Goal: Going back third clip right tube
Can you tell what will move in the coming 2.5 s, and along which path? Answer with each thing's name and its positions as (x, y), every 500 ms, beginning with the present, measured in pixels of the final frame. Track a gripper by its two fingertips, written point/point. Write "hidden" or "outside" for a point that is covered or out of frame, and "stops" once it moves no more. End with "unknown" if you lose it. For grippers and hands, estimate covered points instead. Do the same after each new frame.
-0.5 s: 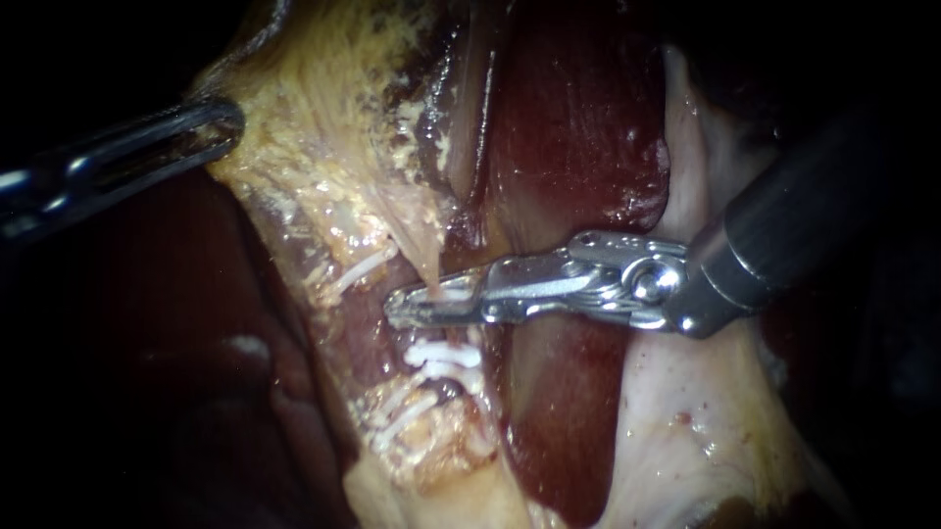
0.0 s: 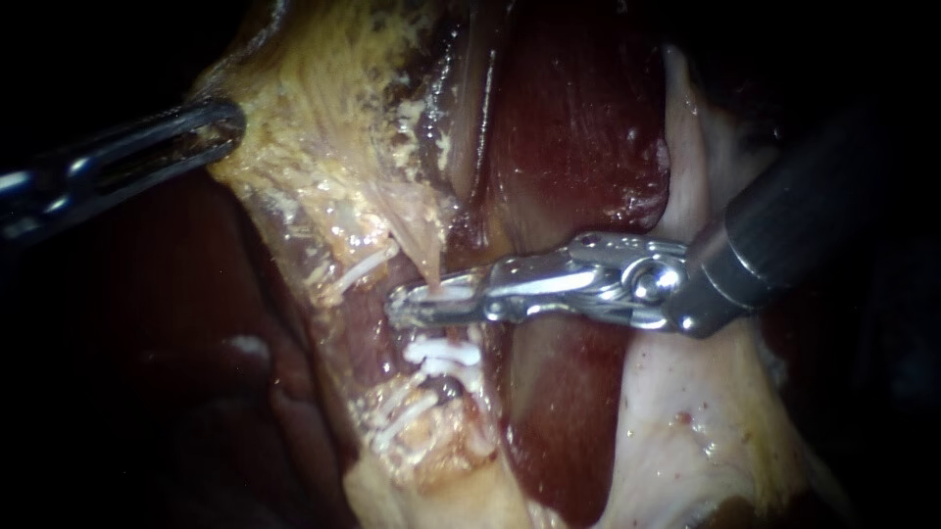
white surgical clip: (434, 300) (431, 297) (422, 298) (423, 298) (432, 296) (459, 294)
yellowish gallbladder tissue: (350, 129) (351, 131) (351, 132) (354, 133) (368, 135) (409, 138)
left gripper: (241, 119)/(240, 135) (243, 122)/(241, 138) (243, 122)/(241, 138) (244, 123)/(243, 139) (273, 125)/(272, 142) (362, 128)/(360, 144)
right gripper: (391, 298)/(393, 319) (437, 266)/(400, 332) (438, 266)/(421, 335) (510, 252)/(514, 345) (567, 229)/(576, 328) (569, 235)/(579, 336)

